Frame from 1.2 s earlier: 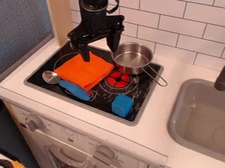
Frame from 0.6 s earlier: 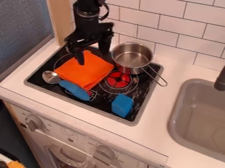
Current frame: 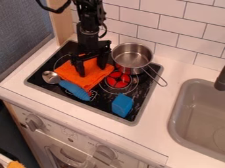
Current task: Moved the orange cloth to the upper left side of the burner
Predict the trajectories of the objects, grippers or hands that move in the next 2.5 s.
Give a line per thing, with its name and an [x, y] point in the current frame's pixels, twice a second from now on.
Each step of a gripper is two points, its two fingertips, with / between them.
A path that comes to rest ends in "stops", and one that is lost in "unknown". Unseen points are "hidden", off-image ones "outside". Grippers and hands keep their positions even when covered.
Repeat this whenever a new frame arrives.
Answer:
orange cloth: [85, 71] [85, 69] [84, 60] [83, 49] [79, 48] [75, 51]
black robot gripper: [83, 76]/[103, 69] [83, 75]/[103, 67] [83, 63]/[101, 56] [81, 51]/[98, 45] [77, 50]/[94, 43] [71, 52]/[89, 44]

